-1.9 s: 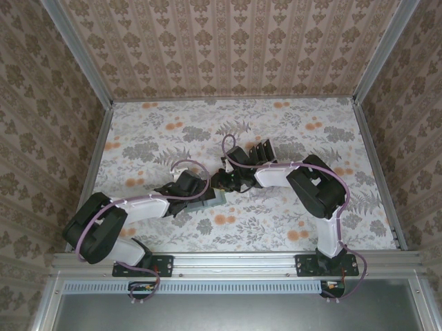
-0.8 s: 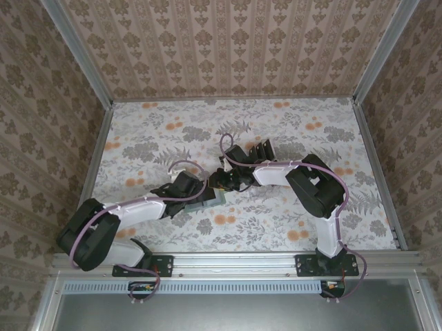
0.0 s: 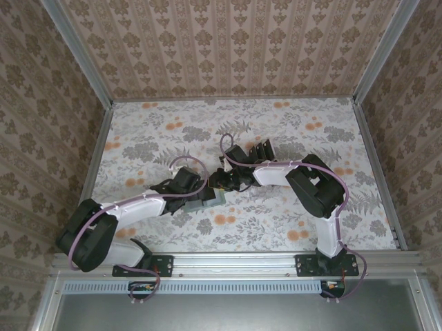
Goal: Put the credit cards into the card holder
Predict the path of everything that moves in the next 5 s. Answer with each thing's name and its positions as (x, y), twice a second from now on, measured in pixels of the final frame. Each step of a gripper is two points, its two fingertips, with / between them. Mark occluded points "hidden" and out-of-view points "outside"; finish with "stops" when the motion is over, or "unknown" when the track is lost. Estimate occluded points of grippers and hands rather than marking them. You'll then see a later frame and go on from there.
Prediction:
robot's left gripper: (175, 190)/(199, 186) (175, 192)/(198, 188) (175, 192)/(197, 187) (175, 192)/(197, 187) (175, 192)/(198, 187) (168, 198)/(191, 193) (168, 200)/(191, 195) (169, 199)/(192, 194) (169, 197)/(192, 193) (169, 197)/(193, 193) (163, 195)/(187, 188)
robot's right gripper: (210, 186)/(215, 187) (210, 186)/(215, 187) (207, 185)/(214, 187) (206, 185)/(211, 186) (207, 187)/(208, 188) (205, 185)/(210, 187) (204, 179)/(210, 180) (203, 180)/(209, 180) (202, 179)/(207, 180) (203, 179)/(203, 179) (205, 174)/(205, 174)

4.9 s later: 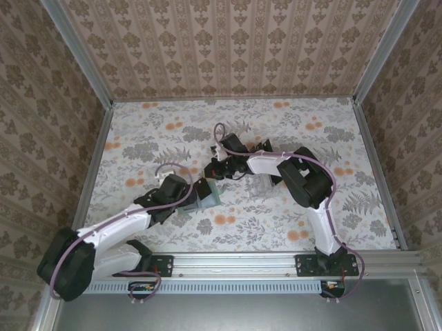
black credit card: (202, 188) (202, 181) (198, 174) (195, 172) (192, 171) (191, 171) (190, 172) (189, 172) (199, 178) (208, 186) (209, 192)
robot's left gripper: (166, 195)/(189, 190) (167, 190)/(189, 183) (176, 183)/(194, 174) (179, 174)/(192, 165) (183, 169)/(189, 164) (185, 164)/(185, 164) (185, 167)/(185, 166) (183, 166)/(183, 166) (173, 177)/(185, 165) (165, 202)/(185, 192) (162, 206)/(184, 199)
robot's right gripper: (204, 176)/(204, 176) (204, 167)/(204, 168) (202, 161)/(202, 161) (200, 157)/(200, 157) (196, 157)/(197, 157) (196, 157)/(198, 161) (194, 168)/(198, 173) (194, 170)/(195, 171) (202, 170)/(203, 170) (212, 184)/(212, 185) (214, 189)/(214, 189)

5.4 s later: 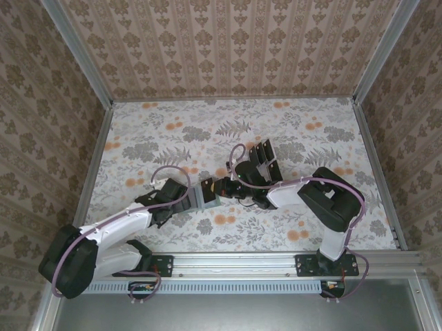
robot's right gripper: (212, 188)/(212, 188) (209, 188)/(210, 188) (207, 189)/(208, 189) (206, 187)/(206, 187) (205, 188)/(206, 188) (203, 190)/(204, 190) (204, 190)/(204, 191) (213, 188)/(214, 188) stops

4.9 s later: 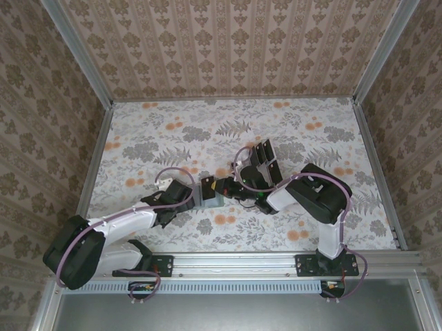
black credit card: (208, 188) (208, 187) (208, 187) (207, 186) (207, 187) (205, 187) (205, 188) (204, 190) (201, 190) (200, 191) (199, 193)
robot's right gripper: (213, 186)/(213, 186) (213, 185)/(213, 185) (212, 186)/(213, 186) (212, 185)/(212, 185) (211, 186)/(212, 186) (210, 186)/(210, 186) (210, 187)/(210, 187) (209, 189)/(209, 189) (206, 188)/(206, 188) (205, 189)/(205, 189) (203, 192)/(203, 192)

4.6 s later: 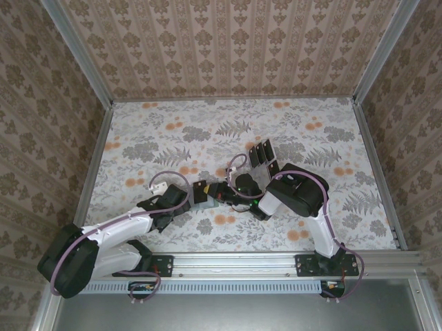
robot's right gripper: (205, 190)/(205, 190) (203, 192)/(204, 192) (215, 189)/(215, 189) (216, 190)/(216, 191) (209, 185)/(209, 185) (207, 187)/(208, 187) stops

